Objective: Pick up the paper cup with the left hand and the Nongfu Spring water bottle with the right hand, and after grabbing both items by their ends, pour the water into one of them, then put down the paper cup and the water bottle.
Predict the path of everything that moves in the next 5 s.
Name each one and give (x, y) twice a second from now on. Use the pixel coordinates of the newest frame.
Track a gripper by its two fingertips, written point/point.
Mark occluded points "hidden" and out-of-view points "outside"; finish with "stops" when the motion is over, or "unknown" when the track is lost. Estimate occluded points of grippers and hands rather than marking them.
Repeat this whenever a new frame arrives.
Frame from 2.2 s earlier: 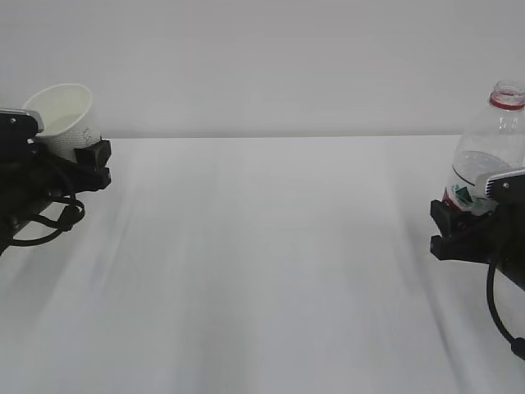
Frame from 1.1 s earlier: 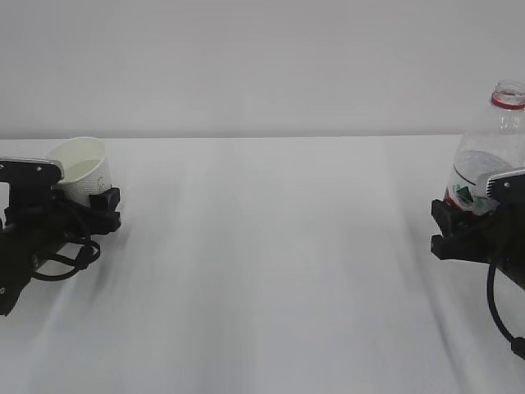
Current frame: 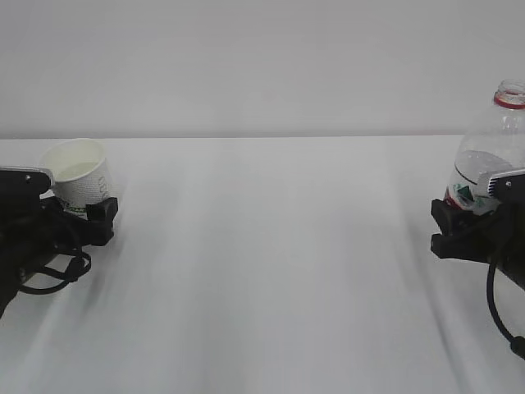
clear water bottle with red label: (484, 167) (484, 167) (488, 161) (489, 136) (473, 131) (451, 144) (443, 154) stops
robot's left gripper: (67, 203)/(112, 205) (49, 207)/(96, 210) (43, 211)/(89, 216) (47, 204)/(91, 209) (48, 204)/(91, 210) (49, 204)/(92, 210) (49, 204)/(92, 210) (49, 204)/(92, 210) (49, 201)/(92, 208) (36, 213)/(80, 219) (26, 197)/(72, 203)
robot's right gripper: (436, 210)/(470, 204) (435, 210)/(469, 204) (438, 208)/(472, 202) (442, 174)/(476, 170) (425, 166)/(458, 163) (411, 175)/(441, 172) (405, 180)/(439, 176) (401, 179)/(442, 174) (413, 177)/(457, 172) (430, 191)/(476, 186) (446, 187)/(494, 180)

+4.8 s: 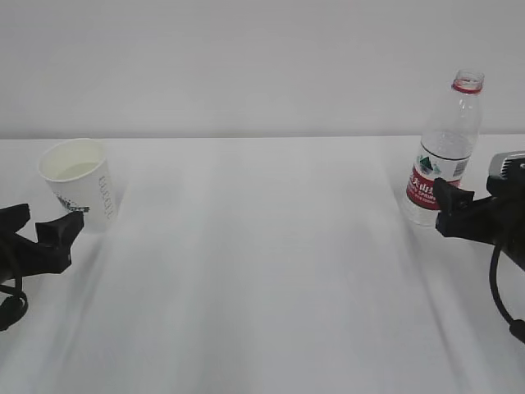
robot's left gripper: (32, 213)/(77, 219) (8, 164)/(57, 170) outside/(16, 114) outside outside outside stops
robot's right gripper: (439, 188)/(486, 182) (450, 189)/(499, 180) (468, 156)/(522, 143) (501, 124)/outside outside outside outside outside stops

